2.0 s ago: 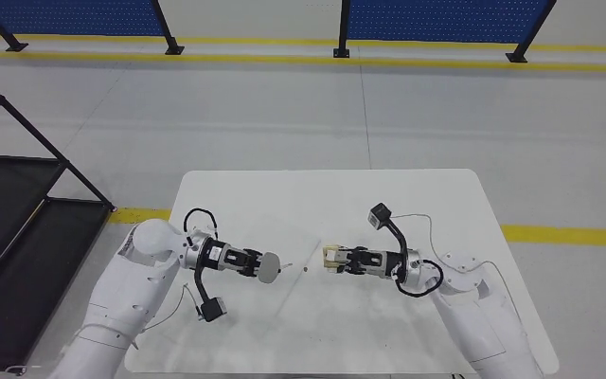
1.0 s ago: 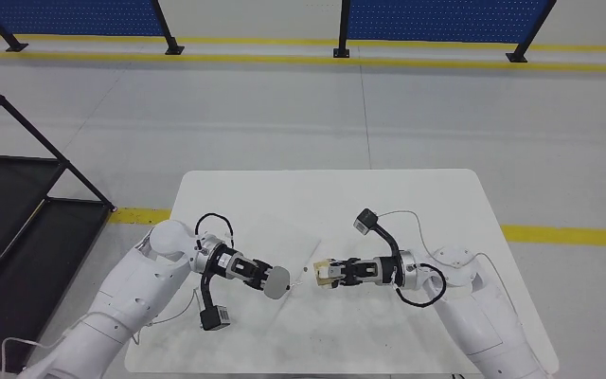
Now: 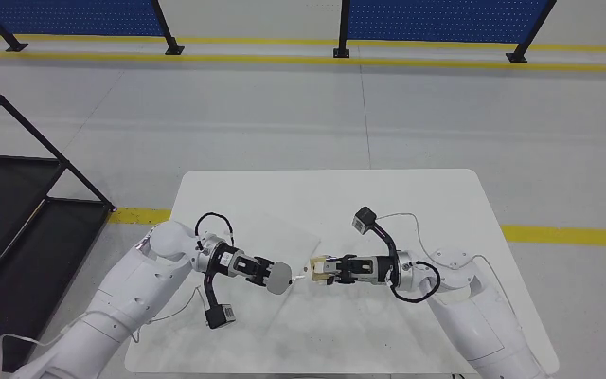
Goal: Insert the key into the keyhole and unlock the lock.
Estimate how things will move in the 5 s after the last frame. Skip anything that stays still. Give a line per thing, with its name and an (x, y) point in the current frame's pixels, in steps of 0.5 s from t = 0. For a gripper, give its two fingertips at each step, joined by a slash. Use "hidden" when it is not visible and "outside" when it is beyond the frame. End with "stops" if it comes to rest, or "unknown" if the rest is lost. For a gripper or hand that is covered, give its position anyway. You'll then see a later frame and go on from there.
small silver key: (294, 279) (295, 277) (296, 276) (297, 275) (297, 274) (298, 274) (300, 273) (302, 272) (304, 272) stops
robot's left gripper: (292, 284)/(292, 284) (292, 281)/(292, 281) (293, 281)/(293, 281) (294, 281)/(294, 281) (295, 280)/(295, 280) (296, 280)/(296, 280) (297, 279)/(297, 279) (299, 280)/(299, 280) (302, 277)/(302, 277) stops

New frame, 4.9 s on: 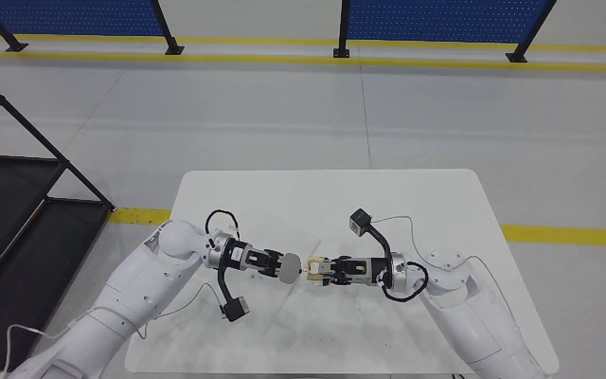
robot's left gripper: (302, 273)/(302, 273) (303, 272)/(303, 272) (303, 268)/(303, 268) (298, 262)/(298, 266) (289, 241)/(280, 281) (287, 221)/(281, 282) (285, 224)/(280, 286) (288, 233)/(284, 291) (284, 247)/(278, 283) (281, 265)/(272, 256) (284, 274)/(280, 266)

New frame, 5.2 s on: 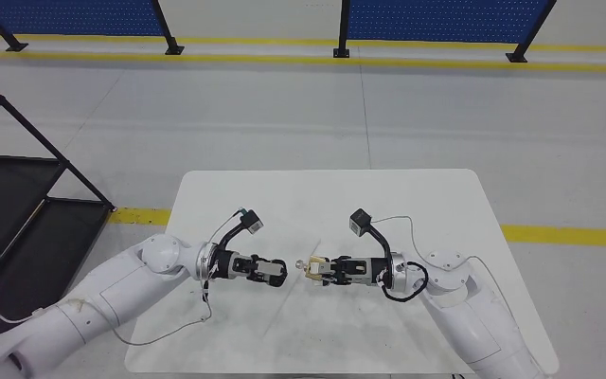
robot's left gripper: (286, 274)/(280, 268) (294, 268)/(290, 267) (297, 266)/(297, 265) (301, 264)/(301, 264) (305, 265)/(305, 265) (306, 265)/(306, 265) (308, 265)/(308, 265) (307, 266)/(307, 265) (308, 268)/(308, 268) stops

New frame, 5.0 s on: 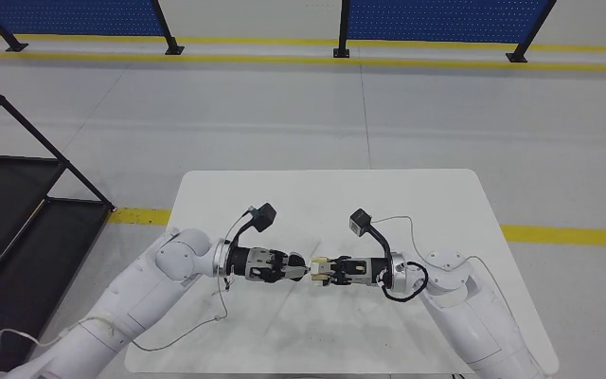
robot's left gripper: (307, 271)/(307, 271) (307, 270)/(307, 270) (308, 268)/(308, 269) (308, 267)/(308, 268) (307, 269)/(307, 269) (308, 268)/(309, 269) (309, 268)/(309, 269) (308, 270)/(308, 270) (307, 269)/(308, 270) (307, 268)/(307, 269) (254, 229)/(276, 274)

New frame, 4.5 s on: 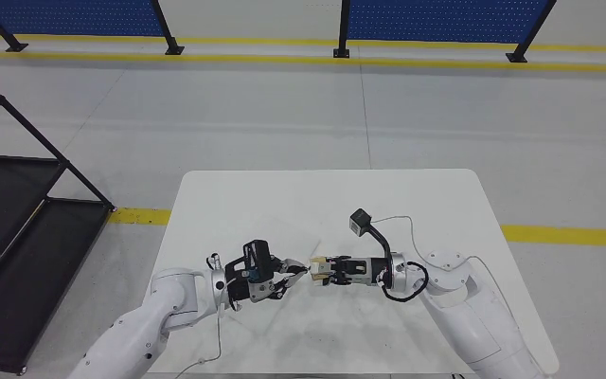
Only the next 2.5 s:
brass padlock: (323, 268) (331, 271) (339, 273) (347, 276) stops
small silver key: (308, 269) (317, 271) (327, 273) (336, 275) stops
robot's left gripper: (307, 268)/(307, 269) (254, 229)/(276, 274) (232, 225)/(261, 276) stops
robot's right gripper: (310, 270)/(310, 270) (310, 270)/(310, 270) (314, 265)/(314, 265) (338, 276)/(339, 277) (342, 280)/(343, 281) (338, 273)/(350, 280)

